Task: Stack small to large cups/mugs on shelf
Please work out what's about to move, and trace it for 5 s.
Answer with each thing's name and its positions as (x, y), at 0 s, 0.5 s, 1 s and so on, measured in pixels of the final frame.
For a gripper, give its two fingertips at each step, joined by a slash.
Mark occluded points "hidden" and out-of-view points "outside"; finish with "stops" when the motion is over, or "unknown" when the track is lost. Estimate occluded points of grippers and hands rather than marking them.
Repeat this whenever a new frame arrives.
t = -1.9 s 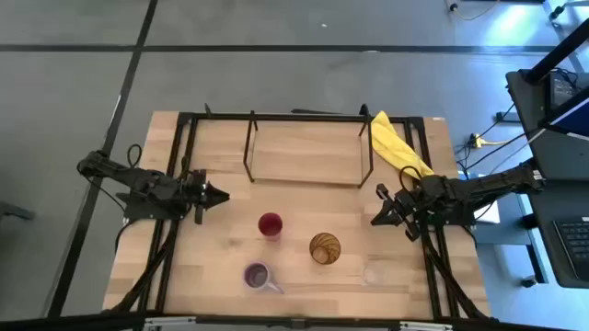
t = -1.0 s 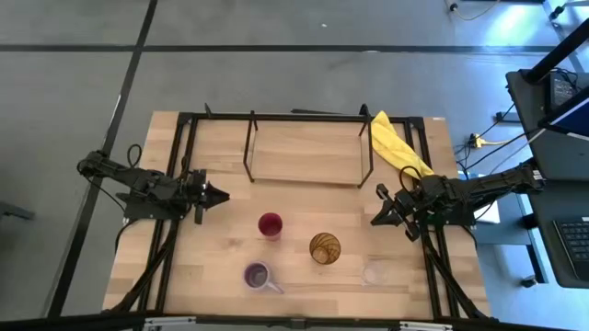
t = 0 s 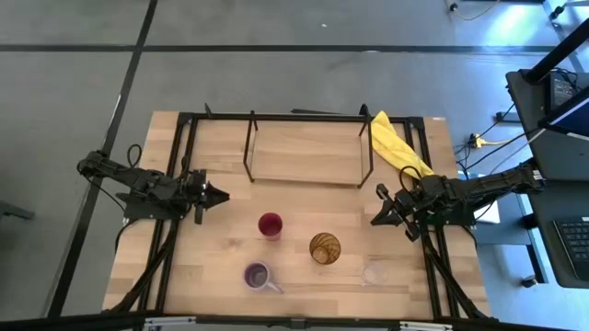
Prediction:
robot's right gripper: (371, 225)/(370, 224) (371, 225)/(371, 224) (379, 204)/(378, 202) (425, 180)/(425, 178) (382, 187)/(382, 185) (366, 183)/(366, 182) (335, 193)/(335, 192) (340, 170)/(340, 169) (390, 198)/(391, 197) (393, 247)/(398, 240) (384, 258)/(390, 250)

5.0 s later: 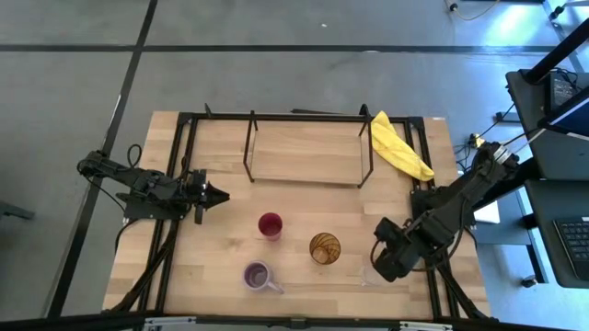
small clear glass: (373, 273) (373, 273) hidden hidden hidden hidden hidden (349, 178) (346, 166) (343, 158) (343, 156)
robot's right gripper: (384, 258)/(390, 250) (379, 263)/(386, 256) (382, 267)/(390, 263) (381, 271)/(389, 267) (382, 271)/(386, 269) (384, 267)/(385, 267) (375, 222)/(375, 222) (355, 167)/(355, 167) (349, 143)/(349, 143) stops

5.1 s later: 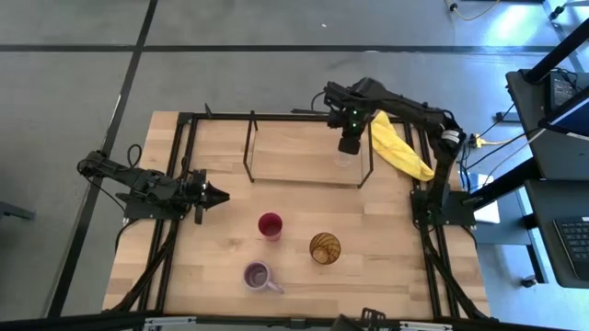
robot's right gripper: (349, 142)/(349, 141) (348, 140)/(348, 140) (348, 143)/(348, 142) (349, 136)/(349, 136) (352, 139)/(352, 138) (350, 143)/(350, 143) (349, 144)/(350, 142) (350, 143)/(351, 140) (337, 149)/(338, 147) (344, 139)/(345, 137) (347, 147)/(347, 144)

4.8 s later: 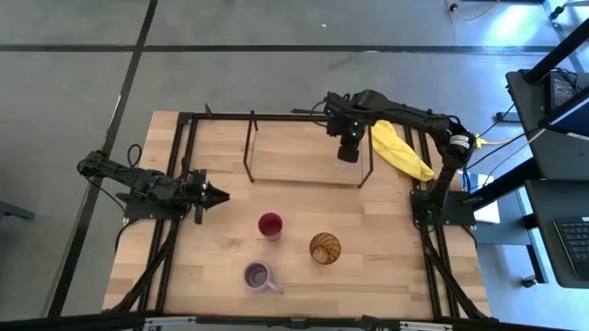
robot's right gripper: (347, 146)/(347, 144) (346, 146)/(347, 144) (350, 149)/(350, 149) (344, 150)/(344, 149) (346, 143)/(347, 138) (349, 140)/(349, 135) (339, 158)/(339, 158) (338, 161)/(338, 161) (338, 158)/(338, 158) (346, 161)/(346, 161) (349, 162)/(349, 161)

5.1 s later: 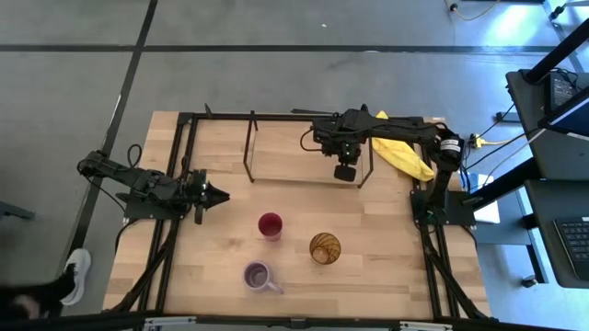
robot's right gripper: (349, 162)/(349, 162) (328, 178)/(328, 176) (302, 185)/(301, 181) (303, 217)/(299, 208) (280, 246)/(279, 235) (322, 233)/(324, 223) (326, 234)/(328, 224) (326, 239)/(327, 229) stops

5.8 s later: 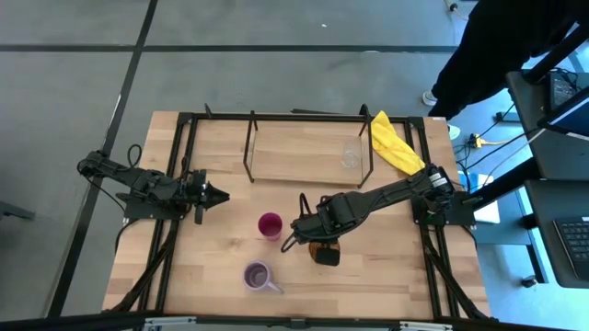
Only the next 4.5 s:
amber patterned tumbler: (324, 248) (316, 236) (300, 191) (290, 153) (294, 145) (298, 147) stops
robot's right gripper: (324, 237)/(324, 235) (316, 228)/(316, 227) (303, 171)/(303, 170) (299, 141)/(300, 140) (305, 137)/(306, 137) (309, 139)/(310, 139) (315, 140)/(316, 140) (312, 140)/(314, 139) (311, 139)/(315, 136) (306, 126)/(309, 123)

